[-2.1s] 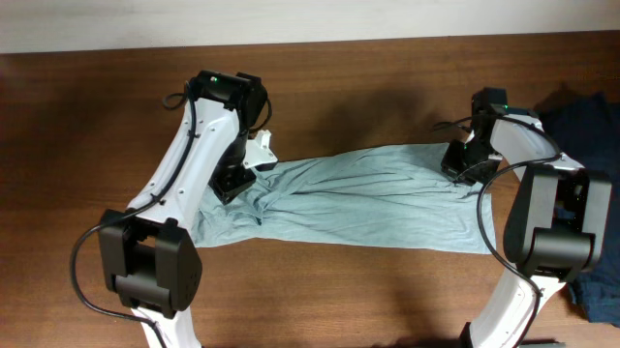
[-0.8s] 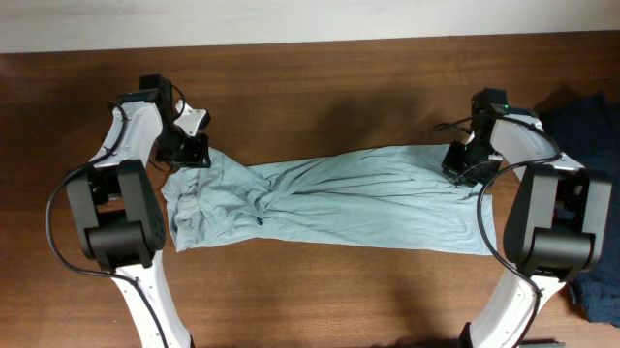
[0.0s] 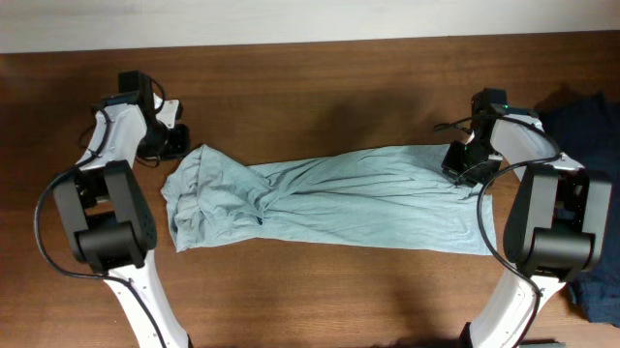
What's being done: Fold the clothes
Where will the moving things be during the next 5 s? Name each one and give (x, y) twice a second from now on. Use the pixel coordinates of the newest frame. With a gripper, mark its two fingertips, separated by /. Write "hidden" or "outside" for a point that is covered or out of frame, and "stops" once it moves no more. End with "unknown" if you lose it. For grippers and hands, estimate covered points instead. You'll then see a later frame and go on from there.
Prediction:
robot's left gripper: (179, 151)/(179, 151) (184, 151)/(197, 150) (185, 148)/(201, 150) (181, 139)/(197, 141) (198, 145)/(212, 148) (194, 143)/(194, 143) (183, 146)/(183, 146) (165, 147)/(186, 147) (151, 128)/(187, 129) (235, 138)/(255, 156) (273, 151)/(283, 171)
robot's right gripper: (453, 182)/(456, 183) (453, 182)/(456, 183) (454, 183)/(457, 185) (454, 184)/(457, 185) (454, 184)/(457, 185) (454, 184)/(457, 185) (454, 183)/(458, 185) (469, 171)/(475, 173) (459, 148)/(477, 156) (430, 151)/(453, 156) (428, 151)/(454, 157)

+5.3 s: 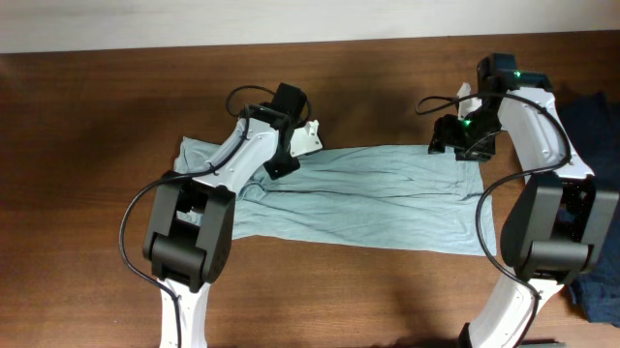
robot's left gripper: (276, 158)/(278, 162) (269, 172)/(269, 172) (270, 168)/(270, 168) (270, 168)/(270, 168) (269, 178)/(272, 185) (261, 171)/(272, 192) (255, 189)/(260, 196) (249, 196)/(249, 196) (237, 182)/(251, 201) (244, 188)/(257, 203) (235, 182)/(235, 182)
robot's right gripper: (429, 151)/(455, 157) (429, 151)/(455, 157) (440, 153)/(448, 155) (445, 151)/(448, 151) (449, 145)/(452, 146) (451, 153)/(454, 153) (449, 155)/(452, 156) stops

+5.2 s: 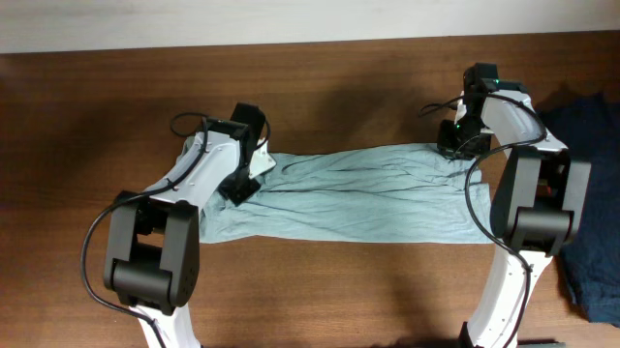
robot's left gripper: (228, 193)/(228, 193) (214, 207)/(214, 207) (204, 206)/(204, 206) (188, 196)/(208, 217) (229, 176)/(229, 176) (240, 208)/(240, 208) (245, 184)/(245, 184) (150, 126)/(181, 127) (135, 140)/(171, 137) (179, 140)/(191, 140) (220, 164)/(222, 165)
robot's right gripper: (446, 157)/(450, 157) (446, 157)/(450, 157) (446, 157)/(450, 158) (446, 157)/(450, 158) (446, 157)/(450, 158) (446, 157)/(450, 158) (447, 161)/(449, 161) (454, 130)/(474, 136) (501, 133)/(534, 152) (460, 136)/(467, 139) (456, 157)/(458, 158)

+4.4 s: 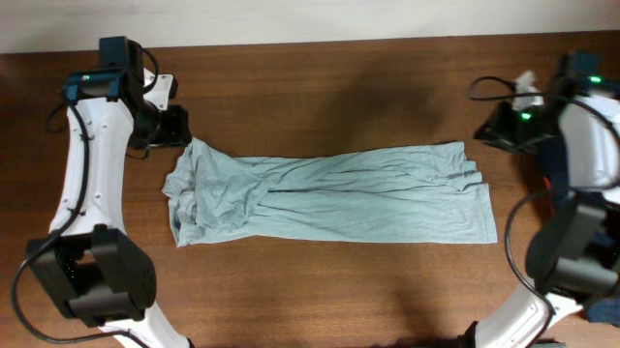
robot's left gripper: (164, 139)/(190, 138) (219, 160)/(221, 160) (221, 166)/(223, 166) (220, 166)/(222, 166) (220, 164)/(223, 164) (220, 163)/(222, 164) (219, 163)/(223, 163) (178, 122)/(193, 124) (75, 140)/(103, 132) (157, 199)/(182, 188) (170, 206)/(192, 194)
robot's right gripper: (473, 136)/(482, 140) (453, 157)/(455, 158) (461, 158)/(463, 159) (489, 161)/(490, 161) (472, 154)/(474, 155) (452, 164)/(454, 165) (466, 150)/(470, 151) (461, 124)/(476, 130) (486, 101)/(519, 110) stops

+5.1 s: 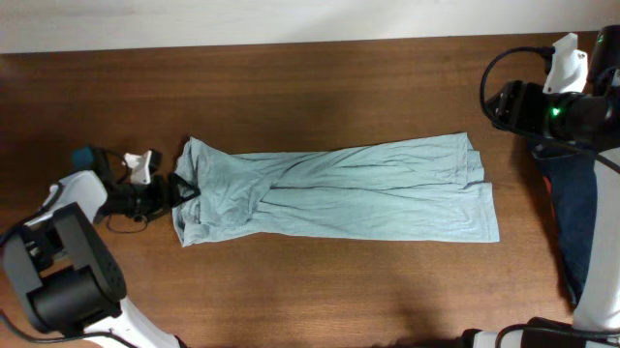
light blue shirt: (332, 191) (346, 191) (333, 192) (308, 189) (325, 190) (342, 191) stops
robot's left gripper: (175, 202)/(197, 191) (216, 196)/(221, 195) (199, 195)/(200, 194) (179, 177)/(180, 176) (240, 153)/(242, 153) (290, 178)/(292, 178) (304, 174)/(325, 184) (293, 163)/(293, 163) (316, 167)/(323, 172) (279, 161)/(294, 172) (178, 140)/(201, 143)
robot's right gripper: (486, 106)/(520, 115) (486, 106)/(520, 115) (486, 106)/(520, 115) (486, 106)/(520, 115) (486, 106)/(520, 115) (486, 107)/(519, 116) (485, 107)/(519, 117) (485, 107)/(519, 117) (483, 109)/(516, 119) (483, 110)/(516, 121) (447, 119)/(481, 124)

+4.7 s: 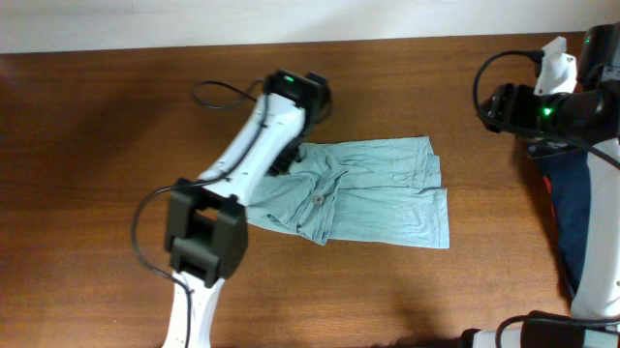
robot's left gripper: (242, 160)/(258, 170) (169, 133)/(194, 134) (236, 204)/(254, 206) (234, 215)/(254, 216) (227, 212)/(244, 211) (218, 224)/(234, 222) (220, 155)/(234, 156) (237, 165)/(247, 166) (232, 174)/(239, 175) (235, 155)/(244, 157) (262, 186)/(265, 187)
robot's right gripper: (476, 111)/(510, 120) (425, 124)/(459, 126) (364, 160)/(384, 158) (315, 200)/(318, 200) (326, 224)/(326, 225) (338, 226)/(341, 226) (314, 169)/(314, 169) (313, 167)/(313, 167) (345, 165)/(345, 165) (322, 164)/(322, 164) (310, 184)/(310, 184)

